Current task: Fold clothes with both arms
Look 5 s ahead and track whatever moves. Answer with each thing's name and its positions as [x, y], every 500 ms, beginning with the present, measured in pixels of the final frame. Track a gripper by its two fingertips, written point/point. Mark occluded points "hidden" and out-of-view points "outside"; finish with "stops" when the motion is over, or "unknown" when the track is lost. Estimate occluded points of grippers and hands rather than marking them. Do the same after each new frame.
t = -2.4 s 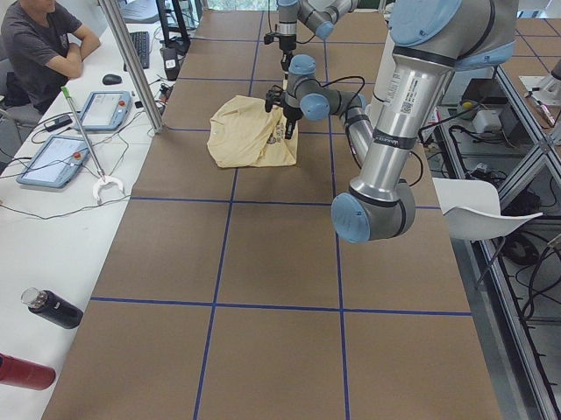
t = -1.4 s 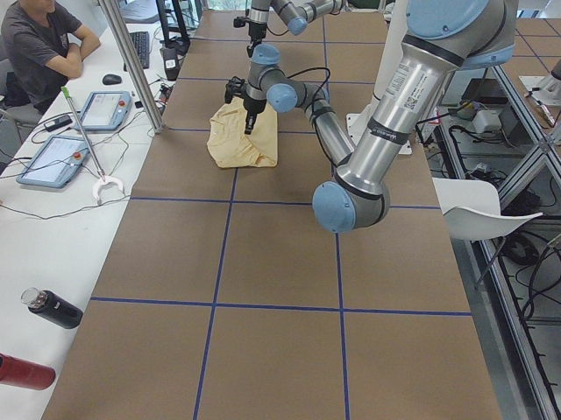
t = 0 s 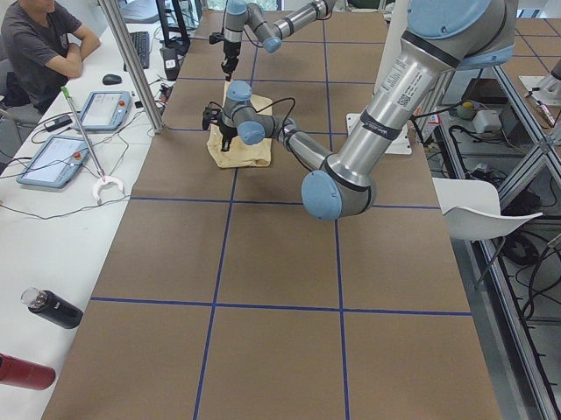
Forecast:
pale yellow shirt: [240, 132] [240, 133] [240, 133] [240, 134] [240, 134] [241, 134] [241, 134] [241, 134] [241, 134] [242, 134] [254, 135]
robot's left gripper: [224, 151]/[224, 150] [221, 151]/[221, 150] [221, 143]/[221, 143] [221, 146]/[222, 139] [220, 151]/[223, 133] [222, 146]/[225, 128] stops
robot's right gripper: [229, 81]/[229, 81] [226, 84]/[226, 84] [227, 88]/[227, 88] [224, 90]/[228, 87] [223, 88]/[231, 83] [243, 91]/[250, 86] [259, 102]/[266, 96] [264, 105]/[271, 99] [267, 107]/[270, 103] [271, 107]/[271, 107] [282, 109]/[283, 108]

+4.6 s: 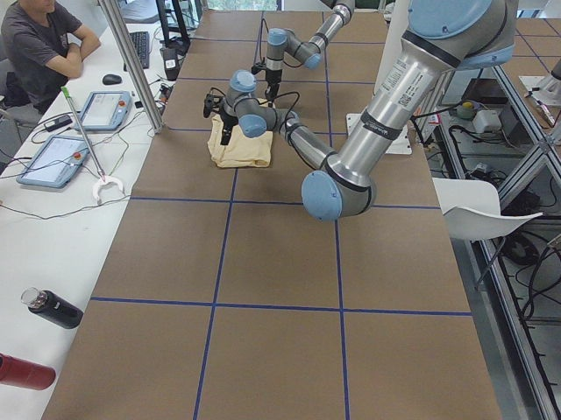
pale yellow shirt: [242, 134] [256, 135] [271, 136] [283, 137] stops
robot's left gripper: [223, 144]/[226, 126] [223, 144]/[226, 125] [223, 143]/[226, 125] [223, 144]/[226, 126] [226, 146]/[230, 128] [245, 152]/[248, 134] [266, 163]/[268, 144] [267, 169]/[269, 151] [267, 172]/[269, 155] [267, 173]/[269, 158] [267, 169]/[268, 160]
robot's right gripper: [271, 107]/[272, 106] [287, 109]/[287, 109] [315, 116]/[315, 115] [331, 123]/[332, 121] [314, 121]/[320, 115] [284, 104]/[290, 99] [270, 93]/[277, 89] [269, 92]/[275, 88] stops

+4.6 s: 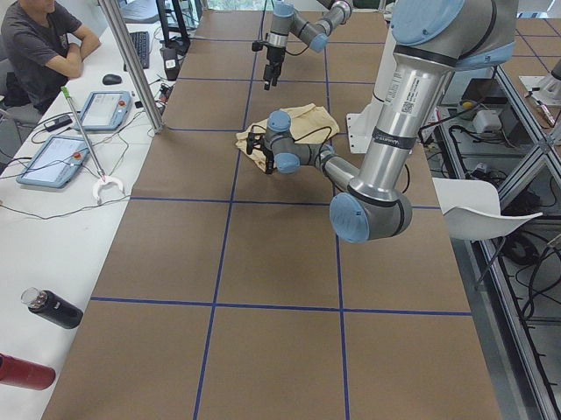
pale yellow shirt: [286, 136] [286, 136] [286, 135] [281, 136] [276, 138] [270, 140] [264, 141] stops
robot's left gripper: [267, 173]/[269, 158] [268, 167]/[268, 161] [267, 161]/[267, 161] [255, 159]/[255, 159] [229, 153]/[229, 152] [213, 151]/[213, 150] [207, 155]/[208, 145] [200, 155]/[202, 136] [211, 161]/[213, 141] [218, 165]/[221, 145] [219, 167]/[222, 147]
robot's right gripper: [267, 90]/[274, 86] [267, 90]/[274, 86] [267, 90]/[274, 86] [267, 89]/[274, 86] [266, 89]/[273, 86] [266, 89]/[273, 86] [267, 90]/[274, 86] [270, 94]/[276, 89] [275, 101]/[278, 93] [282, 122]/[282, 110] [284, 132]/[283, 118]

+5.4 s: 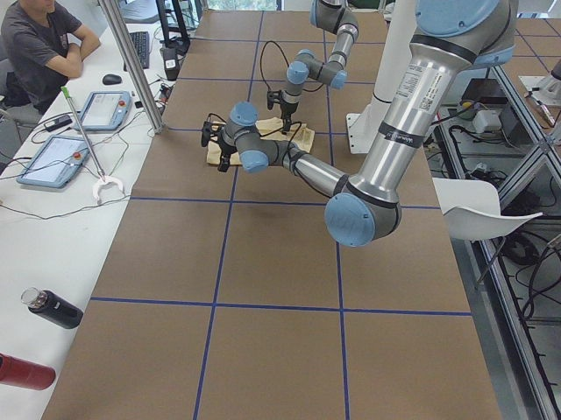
robot's right gripper: [284, 133]/[283, 120] [285, 130]/[284, 116] [286, 125]/[284, 111] [283, 122]/[282, 108] [282, 120]/[280, 106] [280, 122]/[277, 110] [276, 124]/[274, 119] [275, 126]/[273, 122] [275, 127]/[273, 122] [277, 128]/[275, 124] [276, 126]/[276, 126]

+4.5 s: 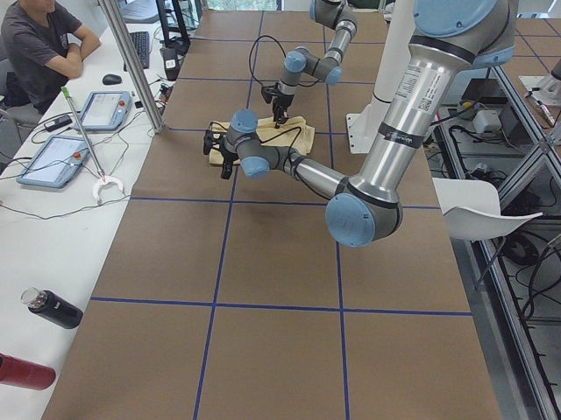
robot's right gripper: [277, 128]/[275, 124] [277, 127]/[276, 126] [274, 124]/[274, 124] [273, 118]/[273, 118] [279, 110]/[279, 110] [280, 111]/[279, 109] [266, 112]/[263, 100] [247, 119]/[244, 106] [236, 126]/[234, 112] stops

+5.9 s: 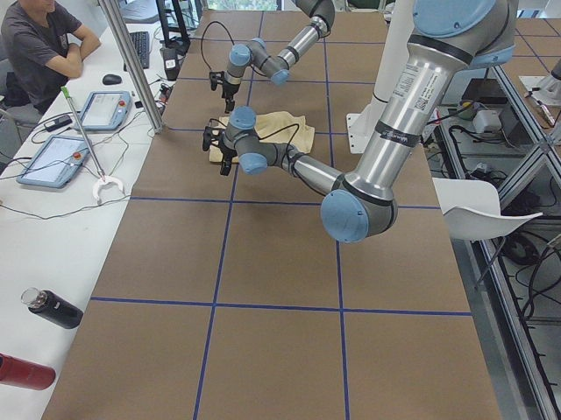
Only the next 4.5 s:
robot's right gripper: [227, 112]/[224, 98] [233, 112]/[230, 99] [248, 121]/[245, 108] [252, 121]/[249, 108] [252, 116]/[249, 104] [251, 110]/[250, 99] [262, 103]/[266, 95] [282, 113]/[290, 107] [293, 117]/[303, 109] [301, 117]/[309, 109]

